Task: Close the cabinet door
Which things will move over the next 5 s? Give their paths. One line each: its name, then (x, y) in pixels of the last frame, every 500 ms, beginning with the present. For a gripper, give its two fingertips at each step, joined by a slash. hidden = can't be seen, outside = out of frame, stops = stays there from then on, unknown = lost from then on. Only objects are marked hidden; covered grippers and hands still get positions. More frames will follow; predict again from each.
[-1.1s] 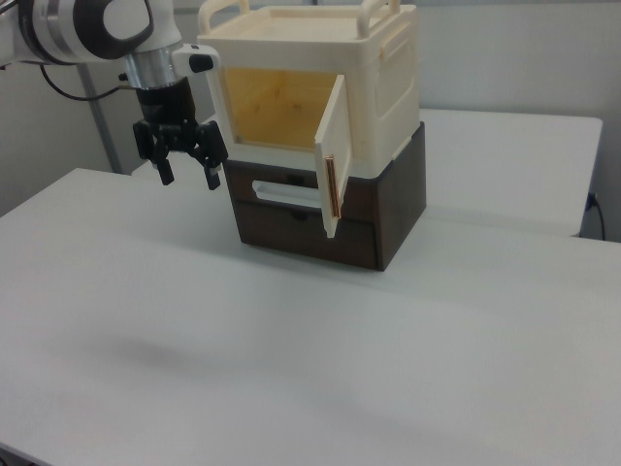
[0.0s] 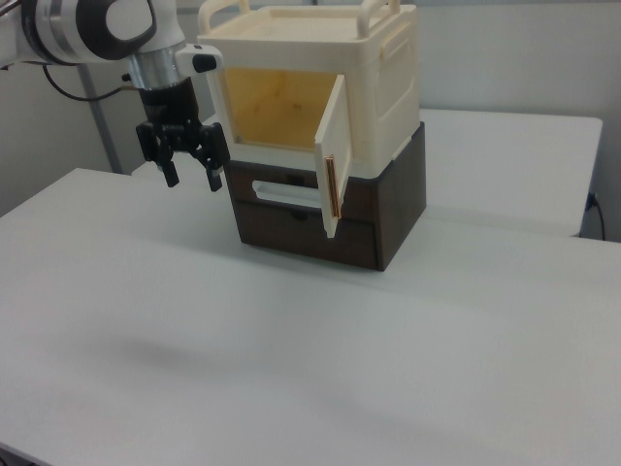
cream cabinet door with copper handle: (334, 155) (334, 155) (334, 155) (334, 155) (334, 155) (334, 155) (322, 145) (299, 125) (284, 112) stops
gripper: (218, 187)/(177, 184) (204, 192)/(199, 192) (210, 184)/(210, 184) (241, 141)/(240, 141) (294, 94)/(294, 94) (357, 110)/(357, 110) (340, 125)/(339, 125) (293, 106)/(292, 106) (285, 116)/(284, 115) (227, 164)/(225, 164) (189, 183)/(185, 183)

